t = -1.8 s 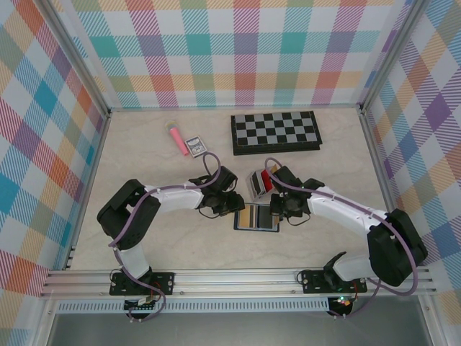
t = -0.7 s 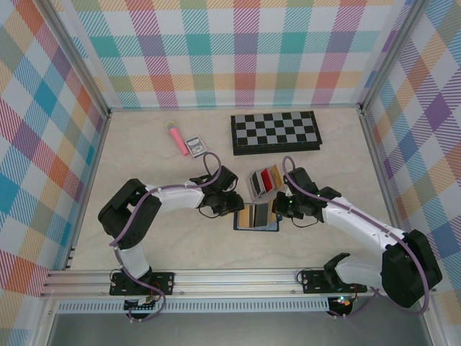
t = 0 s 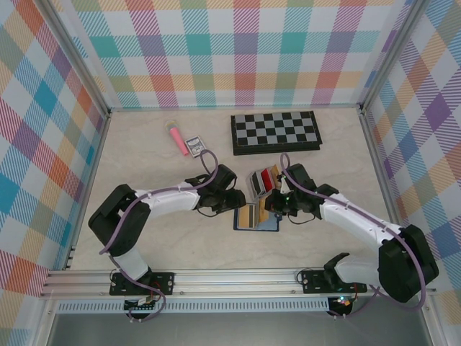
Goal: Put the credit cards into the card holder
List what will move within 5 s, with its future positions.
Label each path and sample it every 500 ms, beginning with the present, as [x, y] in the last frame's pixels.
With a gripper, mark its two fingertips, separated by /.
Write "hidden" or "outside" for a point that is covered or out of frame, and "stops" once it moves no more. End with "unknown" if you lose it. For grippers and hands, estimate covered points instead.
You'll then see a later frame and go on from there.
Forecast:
orange credit card: [264, 210] [264, 210] [263, 212] [260, 214] [259, 211] [258, 213] [256, 215] stops
robot's left gripper: [231, 207]/[242, 204] [228, 205]/[240, 201] [228, 207]/[239, 204] [230, 213]/[240, 210] [230, 213]/[238, 211] stops
robot's right gripper: [265, 207]/[266, 207] [262, 207]/[263, 208] [265, 208]/[265, 208] [262, 211]/[262, 212] [261, 209]/[262, 209] [262, 211]/[262, 212] [261, 213]/[261, 214] [261, 214]/[262, 214] [259, 215]/[259, 215] stops

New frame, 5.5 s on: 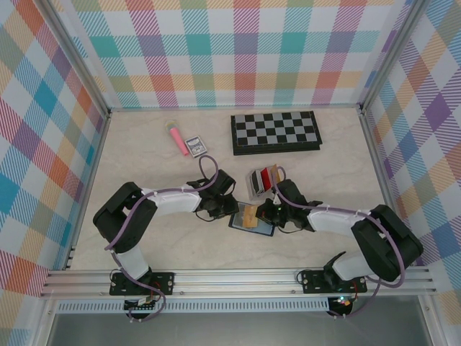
clear plastic card box: [264, 182] [264, 182] [264, 182] [264, 182] [264, 182] [264, 182] [264, 183] [266, 183] [268, 183] [269, 183] [274, 182]
black credit card: [255, 182] [255, 182] [255, 182] [255, 182] [255, 182] [255, 182] [256, 184] [257, 184] [260, 183] [262, 183] [265, 182]
black credit card: [258, 182] [258, 182] [258, 182] [258, 182] [258, 182] hidden [259, 183] [261, 183] [263, 183] [264, 183] [268, 183]
robot's left gripper: [230, 213]/[236, 212] [230, 214]/[236, 212] [230, 213]/[236, 211] [231, 214]/[235, 212] [231, 214]/[235, 212] [229, 209]/[236, 206] [221, 199]/[230, 194] stops
robot's right gripper: [256, 215]/[257, 215] [248, 214]/[249, 215] [249, 215]/[254, 218] [250, 218]/[252, 220] [250, 213]/[254, 215] [257, 184]/[266, 185] [254, 176]/[263, 174] [254, 179]/[263, 177] [258, 177]/[265, 174] [261, 176]/[264, 174] [261, 174]/[262, 174]

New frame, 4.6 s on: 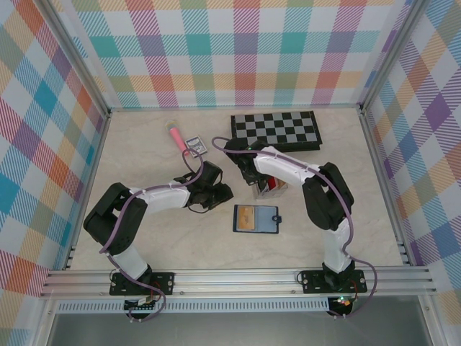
black credit card: [262, 182] [266, 182] [267, 177] [263, 177] [261, 177] [259, 181] [256, 192] [253, 207] [251, 216] stops
robot's left gripper: [221, 201]/[229, 196] [221, 201]/[230, 197] [240, 187]/[247, 181] [254, 178]/[257, 173] [255, 176]/[256, 174] [253, 175]/[253, 175] [251, 193]/[251, 193] [249, 208]/[249, 208] [247, 212]/[247, 212] stops
robot's right gripper: [262, 175]/[264, 174] [261, 174]/[262, 174] [273, 173]/[273, 173] [267, 173]/[267, 173] [267, 172]/[267, 173] [267, 175]/[268, 177] [271, 191]/[276, 196] [266, 211]/[279, 215] [264, 215]/[279, 217] [270, 217]/[287, 217] [272, 216]/[286, 217]

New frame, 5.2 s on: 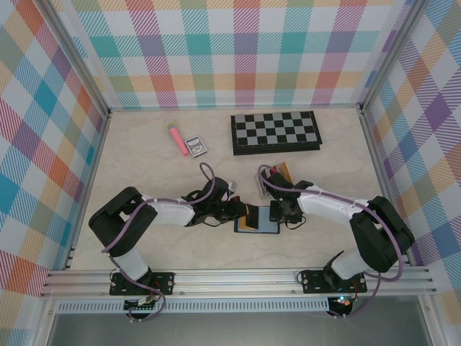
black credit card: [252, 216] [253, 216] [253, 216] [256, 216] [259, 215] [260, 217] [260, 220] stops
robot's left gripper: [248, 213]/[248, 213] [248, 213]/[248, 213] [248, 213]/[248, 213] [252, 213]/[252, 213] [256, 213]/[256, 213] [255, 215]/[255, 215] [255, 218]/[255, 218] [254, 220]/[254, 220] [261, 219]/[261, 219] [255, 218]/[262, 216] [243, 206]/[253, 203]
robot's right gripper: [275, 217]/[286, 218] [269, 218]/[285, 219] [279, 217]/[287, 218] [283, 220]/[286, 220] [283, 220]/[285, 220] [283, 220]/[285, 220] [282, 220]/[284, 220] [281, 219]/[283, 219] [280, 219]/[282, 220] [279, 217]/[288, 219] [269, 184]/[278, 184]

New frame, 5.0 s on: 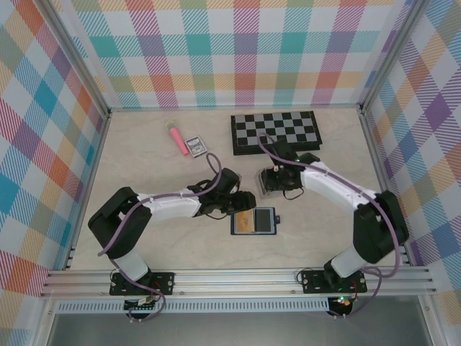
clear plastic card box: [274, 181] [274, 182] [278, 182] [279, 181] [287, 179] stops
black credit card: [266, 182] [267, 182] [270, 182] [272, 182] [279, 180] [275, 203] [275, 213] [272, 218] stops
robot's left gripper: [243, 207]/[253, 204] [233, 197]/[244, 193] [233, 198]/[243, 193] [233, 198]/[243, 194] [233, 199]/[243, 195] [226, 206]/[236, 202] [225, 211]/[236, 207] [227, 213]/[238, 209] stops
robot's right gripper: [269, 184]/[279, 184] [264, 179]/[272, 176] [268, 178]/[277, 175] [272, 175]/[275, 174] [271, 173]/[272, 172] [275, 196]/[275, 196] [275, 212]/[275, 212] [270, 211]/[270, 211] [278, 214]/[278, 215] stops

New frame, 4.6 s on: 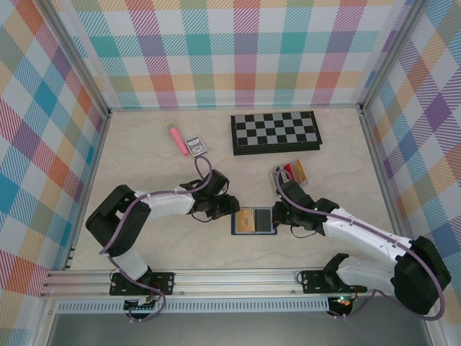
black credit card: [263, 221] [262, 220] [260, 220] [260, 220] [255, 217] [251, 217] [247, 219] [243, 220] stops
black credit card: [274, 218] [273, 218] [272, 218] [272, 217] [263, 212] [260, 212] [258, 214] stops
robot's right gripper: [277, 213]/[277, 213] [275, 214]/[276, 215] [272, 214]/[272, 214] [273, 214]/[273, 214] [265, 210]/[265, 211] [262, 209]/[262, 209] [265, 204]/[265, 204] [260, 213]/[260, 213] stops

